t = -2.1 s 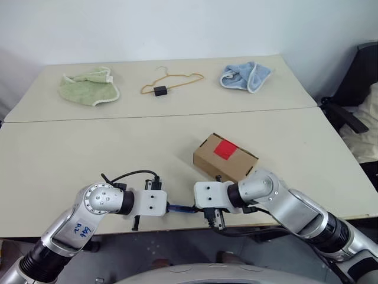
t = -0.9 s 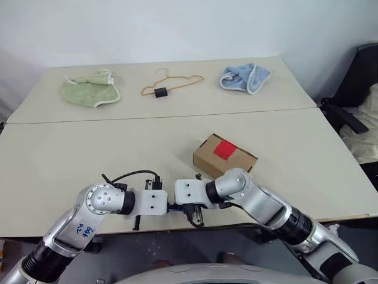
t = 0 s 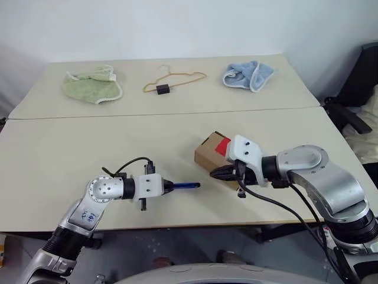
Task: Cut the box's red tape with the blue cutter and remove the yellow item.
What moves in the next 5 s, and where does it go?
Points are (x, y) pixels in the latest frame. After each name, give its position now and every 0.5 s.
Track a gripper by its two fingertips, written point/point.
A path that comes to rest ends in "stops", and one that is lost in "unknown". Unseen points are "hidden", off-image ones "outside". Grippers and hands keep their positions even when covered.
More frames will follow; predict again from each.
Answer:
blue cutter: (182, 186) (184, 187) (183, 179) (189, 131) (201, 117) (209, 121) (210, 121) (211, 120) (212, 112) (230, 105) (251, 100)
left gripper: (177, 185)/(177, 187) (178, 185)/(178, 187) (177, 178)/(177, 180) (181, 131)/(181, 134) (193, 117)/(194, 120) (203, 120)/(203, 124) (205, 120)/(205, 124) (205, 119)/(206, 123) (192, 111)/(200, 131) (198, 114)/(208, 138) (210, 121)/(219, 143)
right gripper: (210, 175)/(210, 173) (194, 177)/(194, 176) (215, 170)/(215, 169) (227, 129)/(228, 127) (227, 115)/(236, 102) (220, 118)/(233, 104) (213, 125)/(226, 114) (214, 123)/(220, 118) (221, 113)/(224, 110) (240, 108)/(243, 105) (263, 105)/(266, 102)

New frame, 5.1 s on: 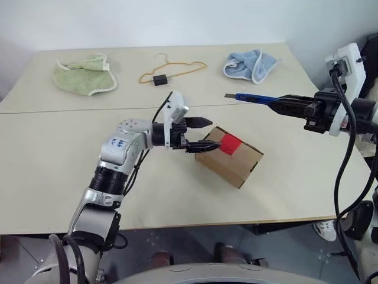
blue cutter: (256, 99) (260, 102) (260, 110) (259, 127) (246, 127) (247, 123) (245, 130) (247, 131) stops
left gripper: (213, 122)/(221, 144) (216, 131)/(221, 142) (220, 138)/(220, 140) (216, 149)/(216, 151) (217, 150)/(217, 151) (217, 150)/(217, 152) (217, 151)/(217, 153) (218, 151)/(217, 153) stops
right gripper: (267, 104)/(270, 101) (270, 107)/(274, 104) (270, 115)/(273, 112) (269, 131)/(272, 128) (255, 130)/(259, 127) (256, 125)/(260, 122) (256, 131)/(259, 128) (257, 134)/(260, 130) (260, 135)/(264, 130) (264, 136)/(267, 131) (262, 133)/(265, 128)

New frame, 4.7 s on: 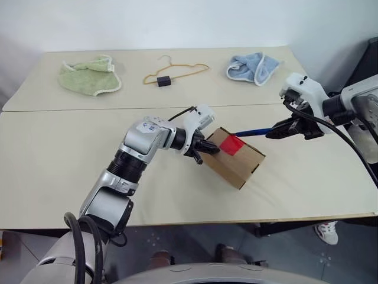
blue cutter: (252, 133) (250, 132) (252, 131) (250, 130) (252, 131) (257, 134) (262, 136) (272, 136) (283, 118) (290, 128) (286, 152)
right gripper: (265, 136)/(269, 131) (265, 135)/(268, 130) (267, 136)/(270, 130) (264, 133)/(267, 128) (267, 135)/(270, 129) (274, 139)/(277, 132) (279, 141)/(282, 134) (291, 142)/(294, 134) (301, 128)/(306, 120) (300, 142)/(307, 137) (291, 166)/(304, 159)

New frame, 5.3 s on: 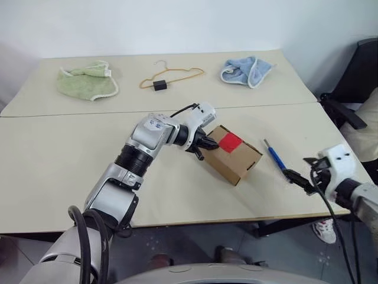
cardboard box with red tape: (230, 154) (231, 154) (229, 153) (224, 156) (218, 156) (218, 156) (219, 156) (219, 156) stops
left gripper: (219, 145)/(219, 147) (220, 143)/(219, 144) (201, 153)/(200, 155) (201, 155)/(201, 157) (198, 155)/(197, 157) (190, 144)/(189, 146) (217, 140)/(216, 142) (214, 154)/(214, 156) stops
right gripper: (282, 171)/(303, 159) (272, 141)/(292, 126) (255, 137)/(260, 133) (244, 153)/(244, 151) (235, 157)/(236, 155) (250, 154)/(251, 153) (253, 141)/(267, 126) (235, 145)/(254, 134) (234, 141)/(253, 131) (231, 140)/(250, 130) (232, 145)/(251, 134)

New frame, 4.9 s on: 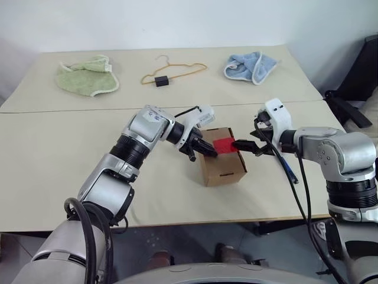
cardboard box with red tape: (221, 156) (222, 156) (225, 156) (225, 156) (224, 156) (221, 156) (223, 155) (229, 154) (228, 150) (227, 145) (225, 144)
left gripper: (217, 154)/(217, 156) (217, 154)/(216, 156) (216, 154)/(215, 156) (215, 154)/(214, 156) (213, 154)/(213, 156) (210, 154)/(209, 156) (211, 154)/(211, 156) (215, 154)/(214, 156) (208, 153)/(207, 155) (200, 151)/(200, 153) (194, 146)/(194, 148)
right gripper: (231, 144)/(250, 133) (236, 150)/(256, 139) (251, 163)/(269, 151) (258, 152)/(275, 141) (248, 148)/(249, 146) (235, 149)/(235, 147) (234, 153)/(234, 151) (236, 154)/(236, 152) (238, 146)/(239, 144) (241, 138)/(242, 136) (242, 136)/(244, 133)

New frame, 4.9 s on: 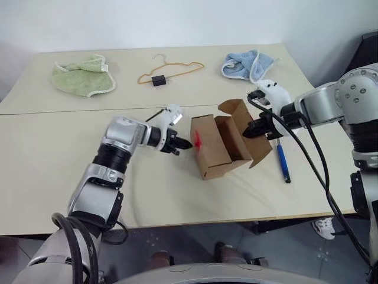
cardboard box with red tape: (226, 144) (225, 146) (224, 149) (221, 153) (217, 153) (237, 147) (237, 148) (234, 147) (228, 147) (228, 147) (231, 149)
yellow plush toy: hidden hidden (200, 147) (200, 148) (197, 147) hidden hidden (211, 146) (206, 144) (206, 142) (208, 144)
left gripper: (193, 145)/(192, 147) (202, 149)/(201, 151) (188, 159)/(188, 161) (181, 161)/(180, 163) (183, 154)/(182, 156) (164, 132)/(164, 134) (205, 143)/(205, 145) (212, 151)/(211, 153) (198, 157)/(197, 159) (191, 157)/(191, 159) (185, 151)/(184, 153)
right gripper: (242, 135)/(244, 133) (243, 138)/(245, 133) (249, 142)/(252, 137) (250, 148)/(253, 143) (244, 148)/(247, 143) (258, 140)/(258, 137) (257, 141)/(256, 138) (256, 139)/(256, 136) (251, 142)/(251, 138) (250, 143)/(256, 136) (255, 141)/(270, 129)

